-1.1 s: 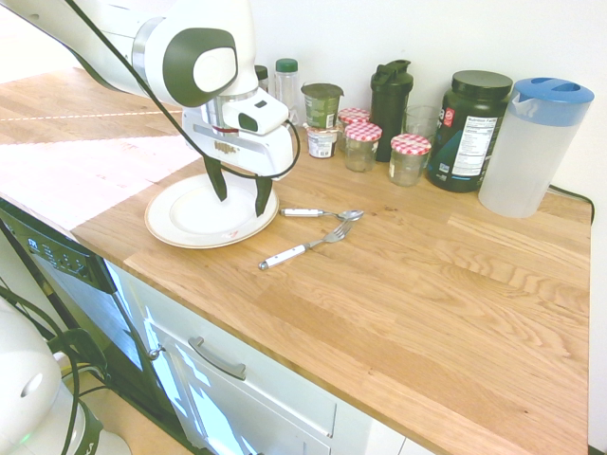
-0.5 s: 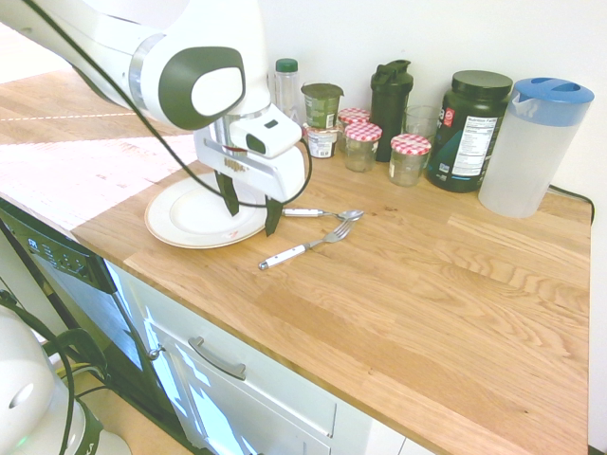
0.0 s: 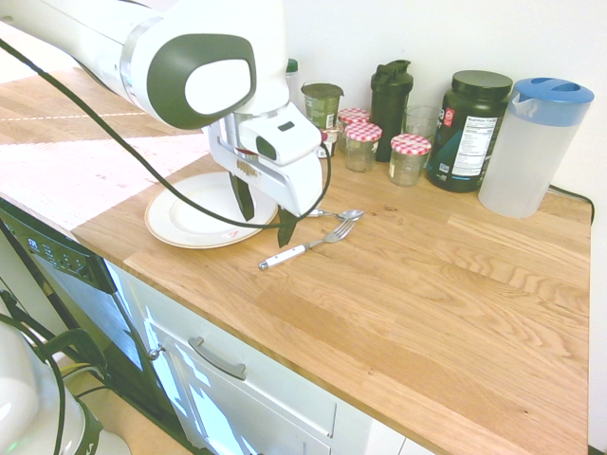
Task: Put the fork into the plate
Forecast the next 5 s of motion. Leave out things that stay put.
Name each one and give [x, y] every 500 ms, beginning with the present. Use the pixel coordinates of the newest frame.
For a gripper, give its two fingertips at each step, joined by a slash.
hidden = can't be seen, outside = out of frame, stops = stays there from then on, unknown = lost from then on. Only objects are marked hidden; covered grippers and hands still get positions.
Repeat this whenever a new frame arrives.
fork with white handle: [308, 246] [308, 246] [308, 246] [308, 246] [308, 246] [308, 242] [309, 245] [311, 250] [281, 198] [245, 174] [232, 178]
gripper: [285, 244]/[252, 219] [287, 258]/[254, 233] [288, 269]/[259, 243] [295, 267]/[266, 241] [298, 262]/[278, 245] [295, 253]/[286, 245] [295, 249]/[292, 246] [298, 257]/[295, 254] [277, 207]/[274, 205] [232, 186]/[229, 185] [209, 180]/[206, 180]

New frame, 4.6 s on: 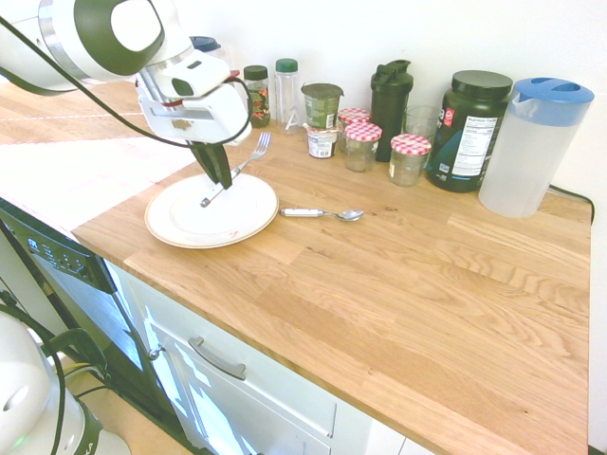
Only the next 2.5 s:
fork with white handle: [237, 170] [231, 180] [224, 189] [224, 195] [227, 198] [230, 201]
gripper: [225, 180]/[222, 180] [210, 183]/[207, 183] [207, 198]/[204, 198] [215, 202]/[212, 202] [216, 205]/[213, 205] [222, 205]/[215, 205]

